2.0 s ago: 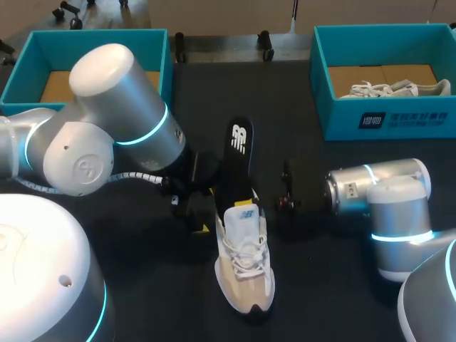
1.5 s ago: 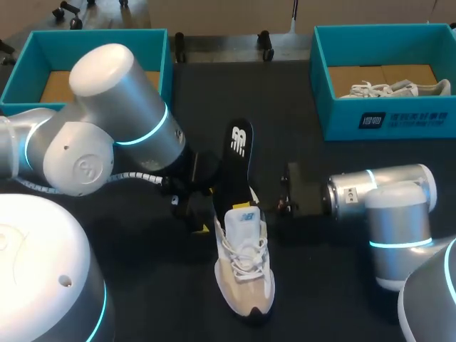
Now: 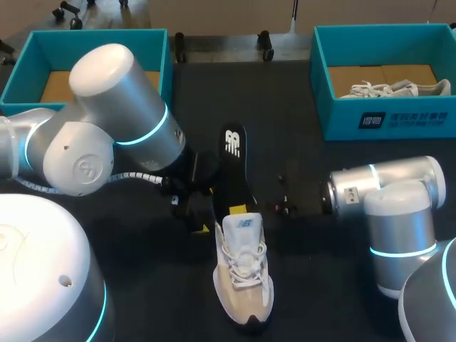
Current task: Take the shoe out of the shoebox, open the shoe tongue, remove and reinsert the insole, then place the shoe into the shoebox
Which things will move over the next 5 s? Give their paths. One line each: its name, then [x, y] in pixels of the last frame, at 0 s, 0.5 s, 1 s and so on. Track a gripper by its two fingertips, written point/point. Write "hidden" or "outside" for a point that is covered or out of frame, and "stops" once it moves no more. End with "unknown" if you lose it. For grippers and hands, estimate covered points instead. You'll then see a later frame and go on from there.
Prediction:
black insole with white logo: [235, 197] [237, 197] [237, 194] [237, 201] [237, 209] [238, 213] [239, 212] [239, 212] [239, 211] [240, 210] [241, 216]
robot's right gripper: [230, 214]/[232, 213] [229, 206]/[231, 205] [227, 197]/[229, 196] [229, 202]/[229, 202] [227, 213]/[227, 213] [230, 216]/[230, 216] [230, 216]/[230, 216] [227, 218]/[227, 218] [225, 216]/[226, 215] [224, 204]/[224, 203] [225, 204]/[225, 204]

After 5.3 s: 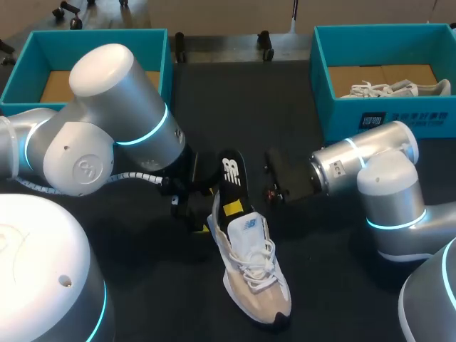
black insole with white logo: [241, 220] [242, 226] [243, 227] [242, 226] [243, 225] [244, 227] [245, 230] [246, 234] [248, 236] [249, 238] [250, 239]
robot's right gripper: [225, 212]/[225, 212] [224, 220]/[224, 220] [227, 219]/[227, 219] [222, 213]/[222, 212] [223, 206]/[223, 205] [226, 202]/[226, 202] [227, 215]/[227, 215] [224, 213]/[223, 212] [225, 208]/[224, 206] [226, 204]/[226, 202] [228, 209]/[228, 209]

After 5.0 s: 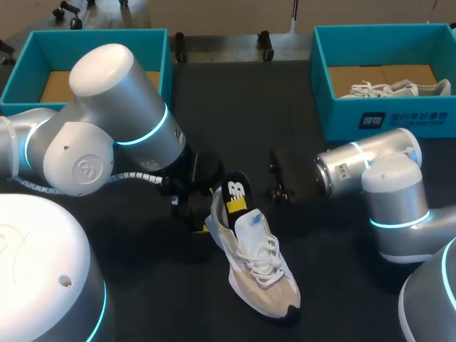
black insole with white logo: [250, 239] [250, 241] [249, 241] [251, 243] [252, 245] [252, 246] [252, 247] [252, 249] [252, 251] stops

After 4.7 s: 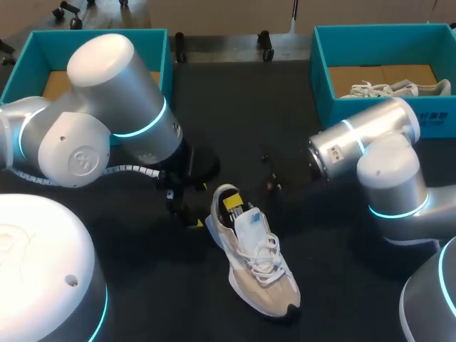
robot's left gripper: [202, 191]/[199, 224] [202, 191]/[199, 224] [202, 191]/[199, 224] [201, 190]/[198, 223] [193, 180]/[191, 213] [184, 176]/[183, 208] [168, 166]/[165, 197] [148, 154]/[143, 183] [135, 152]/[125, 179] [118, 134]/[98, 160] [113, 128]/[92, 152]
robot's right gripper: [225, 206]/[226, 205] [226, 217]/[227, 217] [222, 209]/[226, 206] [222, 205]/[226, 202] [234, 201]/[238, 197] [238, 189]/[244, 185] [256, 166]/[265, 169] [258, 149]/[272, 157] [258, 151]/[273, 158] [246, 156]/[257, 159] [239, 153]/[239, 153]

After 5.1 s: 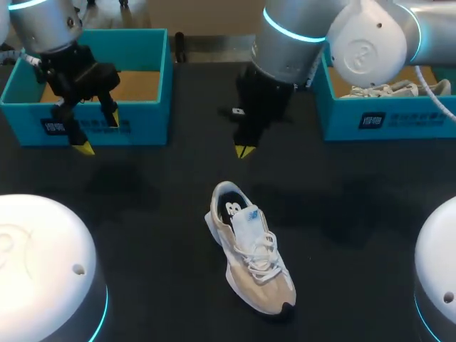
robot's right gripper: [239, 155]/[239, 155] [234, 158]/[234, 158] [207, 166]/[207, 166] [213, 177]/[213, 177] [230, 193]/[230, 193] [237, 201]/[237, 201] [245, 207]/[245, 207] [248, 210]/[248, 210] [251, 208]/[251, 208] [244, 215]/[244, 215] [239, 211]/[239, 211]

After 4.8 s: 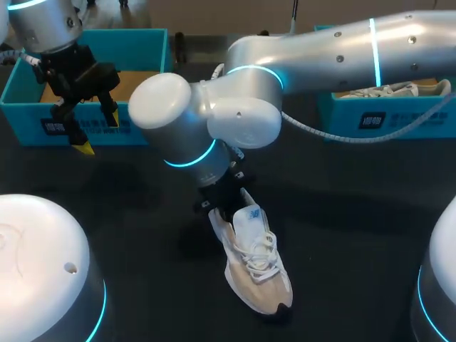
robot's right gripper: [240, 215]/[240, 215] [235, 214]/[235, 214] [239, 216]/[239, 216] [244, 209]/[244, 209] [250, 220]/[250, 220] [248, 219]/[248, 219] [246, 203]/[246, 203] [242, 212]/[242, 212] [240, 219]/[251, 213] [230, 228]/[260, 213] [228, 227]/[264, 209]

